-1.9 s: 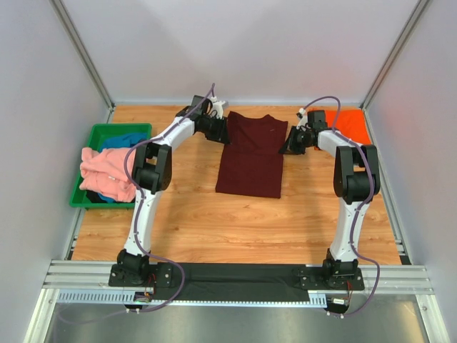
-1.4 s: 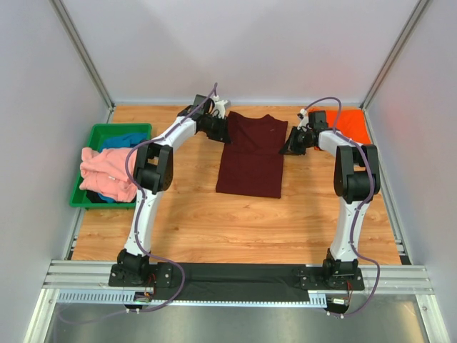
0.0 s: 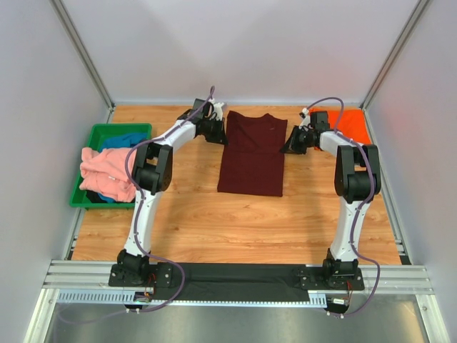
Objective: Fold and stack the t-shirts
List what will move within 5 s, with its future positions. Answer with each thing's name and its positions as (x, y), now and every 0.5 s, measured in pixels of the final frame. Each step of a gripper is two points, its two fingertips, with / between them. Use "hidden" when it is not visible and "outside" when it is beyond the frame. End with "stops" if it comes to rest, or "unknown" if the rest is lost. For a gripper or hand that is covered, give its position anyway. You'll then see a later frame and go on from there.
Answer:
maroon t-shirt: (253, 155) (253, 155) (253, 154) (256, 154) (256, 154) (256, 154) (255, 158) (247, 180) (248, 189) stops
robot's left gripper: (227, 143)/(227, 143) (224, 141)/(224, 141) (225, 137)/(225, 137) (210, 144)/(221, 144) (212, 178)/(223, 179) (217, 182)/(220, 182) (219, 187)/(219, 187) (207, 216)/(207, 216) (195, 227)/(204, 225) (207, 233)/(217, 231) (217, 231)/(221, 230)
robot's right gripper: (282, 151)/(282, 151) (282, 151)/(282, 151) (282, 151)/(282, 151) (282, 151)/(291, 157) (279, 191)/(289, 196) (277, 194)/(283, 198) (279, 199)/(279, 199) (281, 221)/(281, 221) (281, 232)/(290, 236) (281, 232)/(290, 237) (283, 232)/(286, 233)

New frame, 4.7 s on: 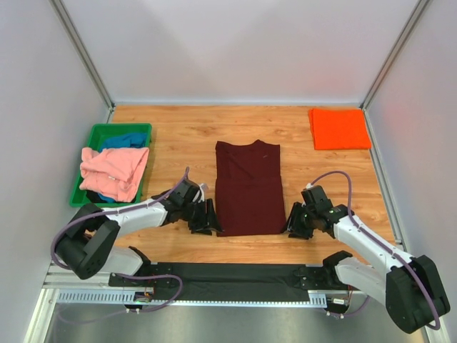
maroon t-shirt: (249, 190) (248, 190) (247, 190) (248, 184) (249, 173) (248, 163) (249, 159) (249, 160) (250, 161) stops
robot's left gripper: (212, 233)/(221, 231) (218, 231)/(218, 231) (212, 220)/(212, 220) (215, 205)/(215, 205) (216, 164)/(216, 164) (219, 139)/(219, 139) (225, 131)/(229, 129) (219, 137)/(228, 133) (223, 147)/(232, 145) (211, 153)/(222, 151) (237, 174)/(248, 176)
robot's right gripper: (282, 232)/(288, 235) (285, 232)/(285, 232) (286, 228)/(286, 228) (290, 206)/(290, 206) (287, 165)/(287, 165) (282, 138)/(282, 138) (283, 137)/(284, 138) (274, 148)/(285, 154) (276, 171)/(279, 172) (277, 168)/(286, 173) (281, 158)/(290, 165)

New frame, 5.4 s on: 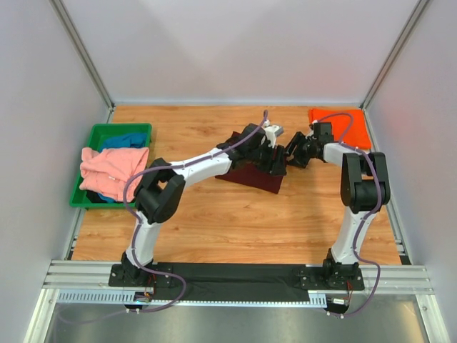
maroon t-shirt: (252, 162) (253, 164) (253, 166) (250, 167) (246, 168) (245, 169) (245, 169) (245, 169) (252, 164) (277, 147) (315, 126)
robot's left gripper: (276, 169)/(285, 173) (276, 182)/(285, 186) (270, 174)/(282, 179) (227, 168)/(238, 168) (217, 182)/(230, 181) (208, 178)/(222, 177) (192, 167)/(206, 165) (192, 168)/(206, 167) (191, 169)/(205, 168) (191, 171)/(205, 170) (194, 174)/(207, 172)
robot's right gripper: (279, 155)/(287, 162) (281, 149)/(282, 150) (290, 141)/(296, 146) (274, 164)/(278, 166) (281, 168)/(289, 172) (271, 168)/(283, 174) (266, 164)/(277, 168) (268, 169)/(271, 170) (274, 161)/(274, 161) (296, 139)/(297, 139) (334, 112)/(334, 112)

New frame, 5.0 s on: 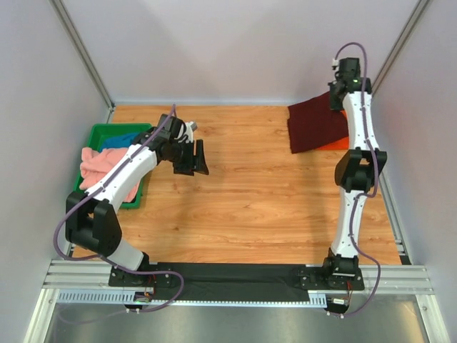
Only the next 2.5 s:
maroon t-shirt: (318, 124) (334, 128) stops
robot's left gripper: (194, 174)/(208, 173) (197, 176)/(211, 174) (199, 156)/(212, 156) (174, 165)/(194, 170) (168, 179)/(187, 186) (169, 181)/(188, 187)
robot's right gripper: (339, 111)/(340, 111) (349, 130)/(372, 131) (317, 112)/(345, 115) (285, 168)/(310, 169) (289, 186)/(313, 190) (292, 184)/(316, 187)

